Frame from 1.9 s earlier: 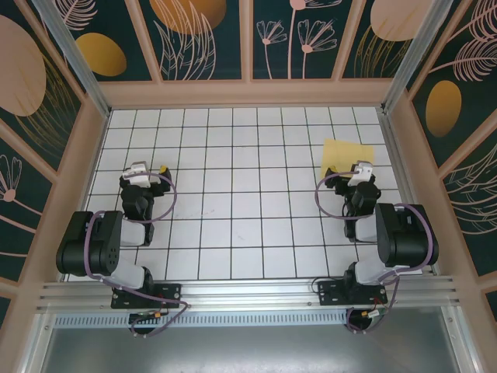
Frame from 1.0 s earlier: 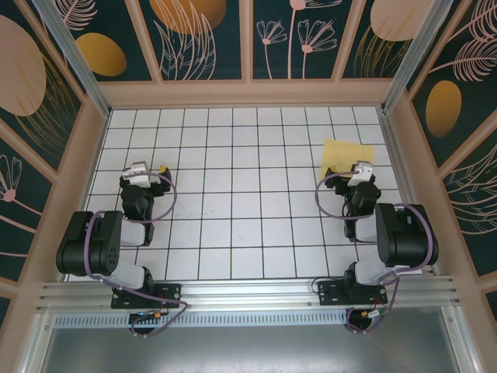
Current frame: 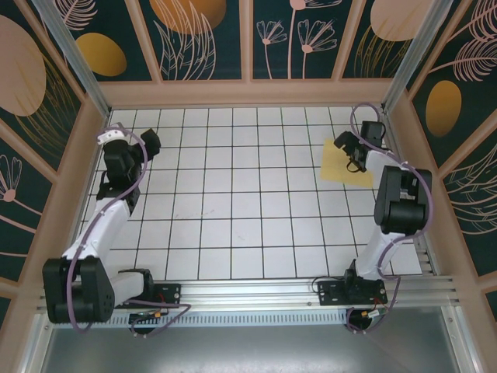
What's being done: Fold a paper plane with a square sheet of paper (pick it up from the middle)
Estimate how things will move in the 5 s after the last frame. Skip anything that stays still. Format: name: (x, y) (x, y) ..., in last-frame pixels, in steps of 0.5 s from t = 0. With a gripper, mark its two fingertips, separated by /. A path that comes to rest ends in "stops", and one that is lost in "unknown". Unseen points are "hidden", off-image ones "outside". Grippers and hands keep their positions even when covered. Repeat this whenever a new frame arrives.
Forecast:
yellow square paper: (347, 163) (331, 160) (300, 168) (269, 181) (269, 181) (269, 181) (269, 181) (256, 183) (251, 176) (256, 177) (261, 178)
robot's left gripper: (123, 146)/(148, 133) (147, 144)/(170, 134) (152, 148)/(173, 138) (151, 148)/(173, 137) (152, 151)/(173, 139) (152, 152)/(174, 140) (153, 152)/(174, 141) (156, 152)/(176, 141) (163, 154)/(181, 142) stops
robot's right gripper: (341, 142)/(358, 158) (335, 145)/(349, 162) (274, 155)/(293, 165) (254, 161)/(279, 162) (253, 182)/(275, 174) (255, 183)/(278, 174) (258, 181)/(277, 175) (249, 182)/(255, 182) (249, 173)/(254, 175) (260, 173)/(267, 175) (263, 176)/(274, 178)

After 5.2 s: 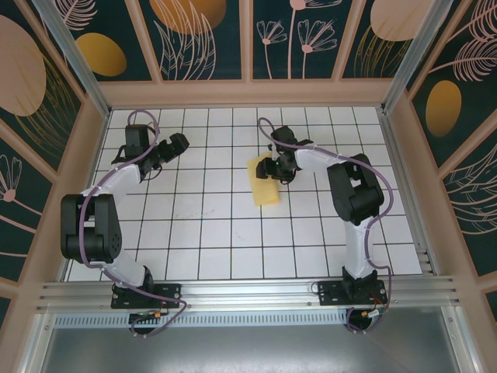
robot's left gripper: (167, 155)/(185, 142) (170, 156)/(188, 144) (175, 155)/(192, 144) (193, 161)/(209, 150) (222, 166)/(232, 158) (236, 165)/(242, 161) (245, 167)/(248, 165) (249, 169)/(251, 167) (253, 169)/(254, 169) (252, 169)/(253, 169) (256, 173)/(256, 173)
robot's right gripper: (261, 176)/(275, 178) (267, 174)/(281, 176) (269, 174)/(284, 175) stops

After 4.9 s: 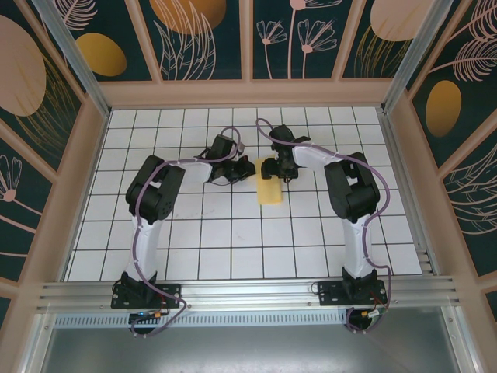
robot's right gripper: (268, 179)/(285, 178) (268, 179)/(285, 178) (268, 179)/(285, 179) (268, 179)/(285, 179) (268, 179)/(285, 179) (268, 179)/(285, 179) (267, 177)/(285, 177) (271, 165)/(281, 167) (265, 175)/(265, 175) (269, 177)/(269, 178) (279, 182)/(280, 182)

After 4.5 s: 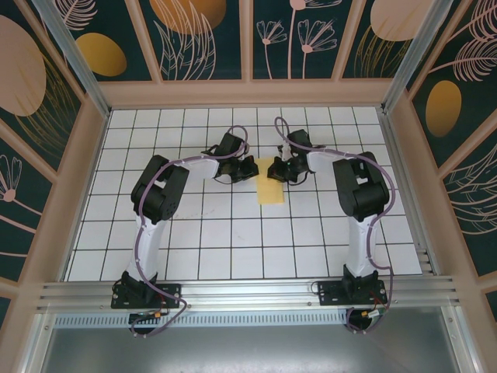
robot's right gripper: (269, 177)/(269, 178) (279, 182)/(280, 182) (272, 168)/(272, 168) (274, 175)/(274, 175) (276, 164)/(276, 164) (271, 167)/(271, 167) (281, 162)/(281, 162) (272, 156)/(272, 156) (278, 156)/(278, 156) (279, 159)/(279, 160) (271, 180)/(271, 180)

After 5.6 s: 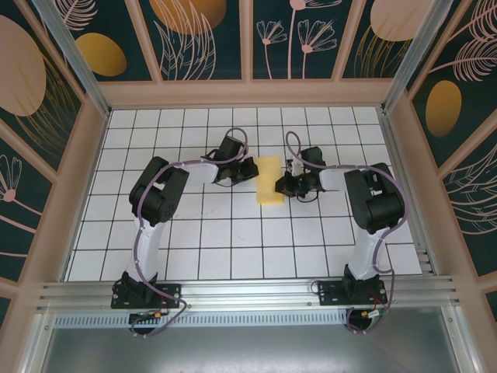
yellow square paper: (269, 180) (268, 180) (261, 180) (261, 180) (257, 180) (241, 183) (240, 183) (246, 186) (253, 191) stops
robot's left gripper: (254, 175)/(255, 175) (254, 175)/(255, 175) (246, 171)/(250, 169) (203, 156)/(215, 149) (190, 170)/(212, 159) (185, 183)/(205, 170) (197, 186)/(215, 174) (226, 189)/(237, 182) (245, 198)/(246, 197) (250, 197)/(250, 197) (251, 199)/(252, 199)
robot's right gripper: (275, 190)/(275, 190) (280, 201)/(280, 201) (269, 203)/(269, 203) (264, 186)/(264, 186) (267, 193)/(267, 193) (241, 195)/(241, 195) (252, 171)/(252, 172) (260, 183)/(260, 183) (262, 194)/(262, 194) (259, 198)/(259, 198) (257, 198)/(257, 198)

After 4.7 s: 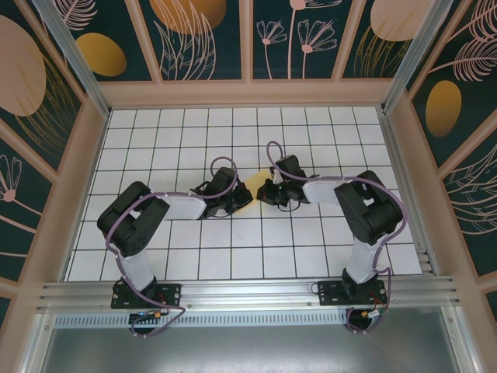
robot's left gripper: (250, 198)/(251, 198) (252, 201)/(253, 201) (251, 203)/(251, 202) (251, 203)/(251, 202) (251, 203)/(252, 202) (252, 202)/(252, 202) (258, 194)/(259, 194) (255, 200)/(256, 200) (248, 207)/(248, 207) (242, 210)/(243, 210) (234, 213)/(235, 212)
robot's right gripper: (258, 198)/(258, 198) (257, 198)/(257, 198) (260, 195)/(260, 195) (279, 182)/(279, 182) (278, 171)/(278, 171) (265, 190)/(265, 190) stops

